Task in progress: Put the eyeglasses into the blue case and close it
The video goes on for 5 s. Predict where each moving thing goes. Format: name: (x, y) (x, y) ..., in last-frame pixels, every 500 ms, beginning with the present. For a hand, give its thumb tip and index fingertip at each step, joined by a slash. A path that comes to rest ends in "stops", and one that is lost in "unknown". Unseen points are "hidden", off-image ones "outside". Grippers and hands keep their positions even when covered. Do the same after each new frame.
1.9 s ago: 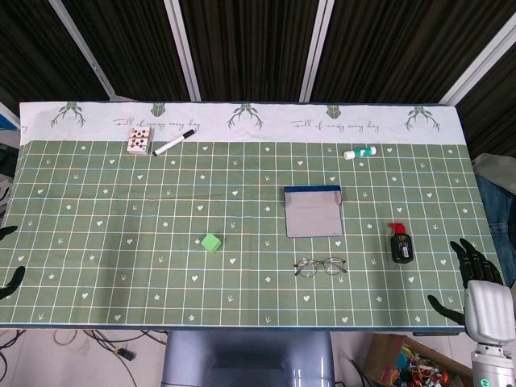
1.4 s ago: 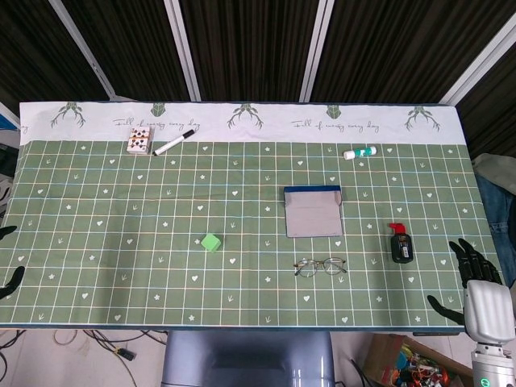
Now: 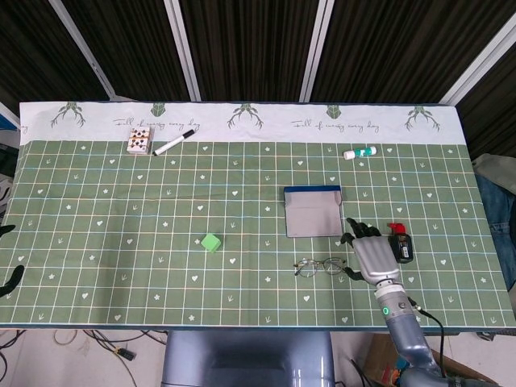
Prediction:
wire-rimmed eyeglasses: (320, 267) (320, 267) (320, 267) (320, 267) (320, 267) (318, 265) (316, 251) (317, 220) (316, 208) (314, 204) (312, 204)
left robot hand: (21, 266)/(14, 227) (20, 266)/(14, 227) (19, 265)/(12, 226) (17, 264)/(10, 225) (17, 264)/(8, 224) (16, 263)/(7, 224) (15, 263)/(6, 223) (13, 262)/(4, 223) (11, 261)/(2, 222) stops
right robot hand: (344, 269)/(342, 242) (331, 271)/(327, 251) (324, 271)/(321, 255) (320, 268)/(318, 257) (318, 265)/(318, 259) (317, 263)/(317, 259) (315, 250)/(315, 246) (317, 220)/(317, 215) (317, 208)/(317, 204) (315, 204)/(315, 199) (311, 203)/(311, 198)

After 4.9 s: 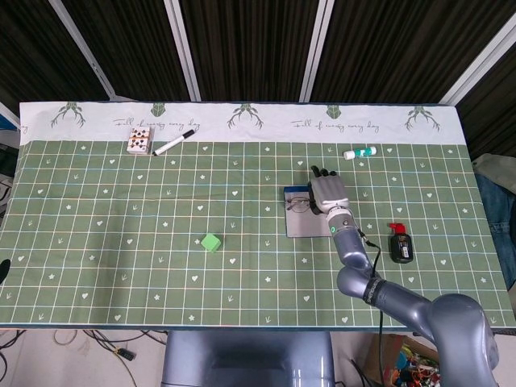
right robot hand: (312, 203)/(312, 198) (309, 202)/(309, 197) (310, 204)/(308, 195) (312, 212)/(310, 194) (317, 227)/(313, 198) (324, 239)/(317, 202) (320, 237)/(313, 202) (317, 235)/(310, 202) (315, 233)/(308, 201) (315, 228)/(308, 196) (318, 223)/(310, 193)

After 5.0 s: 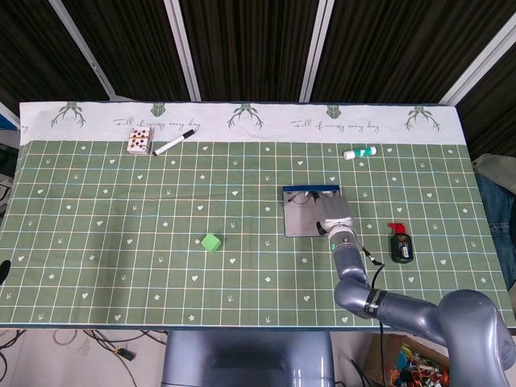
right robot hand: (318, 223)/(310, 193) (318, 222)/(312, 193) (318, 238)/(310, 193) (318, 241)/(313, 201) (314, 242)/(309, 205) (314, 238)/(308, 207) (314, 237)/(309, 208) (314, 236)/(310, 208) (316, 238)/(312, 209) (316, 235)/(312, 209) (314, 233)/(311, 210)

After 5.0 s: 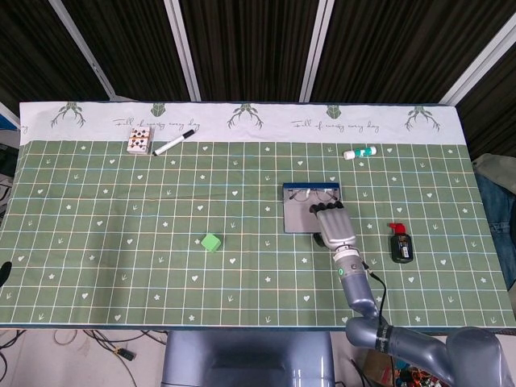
wire-rimmed eyeglasses: (313, 194) (313, 188) (312, 180) (312, 178) (312, 178) (310, 178) (310, 178) (310, 178) (308, 191) (307, 211) (312, 220)
blue glasses case: (312, 208) (311, 199) (310, 188) (310, 182) (310, 182) (308, 182) (308, 182) (308, 183) (307, 195) (304, 213) (308, 221)
right robot hand: (314, 233)/(311, 210) (314, 223)/(311, 205) (314, 208)/(311, 189) (318, 196)/(315, 177) (319, 198)/(318, 185) (316, 199)/(315, 192) (314, 199)/(314, 194) (312, 201)/(312, 197) (312, 212)/(313, 207) (314, 229)/(314, 223) (322, 231)/(322, 226)

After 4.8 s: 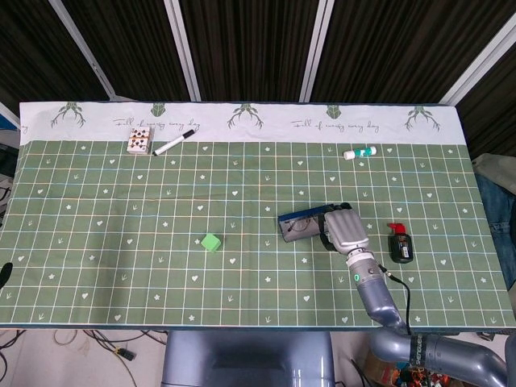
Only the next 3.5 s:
wire-rimmed eyeglasses: (311, 222) (312, 219) (312, 214) (312, 208) (314, 205) stops
blue glasses case: (308, 223) (309, 219) (310, 214) (310, 209) (313, 205) stops
right robot hand: (322, 235)/(322, 230) (322, 226)/(322, 219) (322, 220)/(322, 213) (320, 214)/(320, 205) (323, 207)/(322, 196) (324, 200)/(320, 183) (323, 200)/(317, 162) (339, 219)/(338, 168)

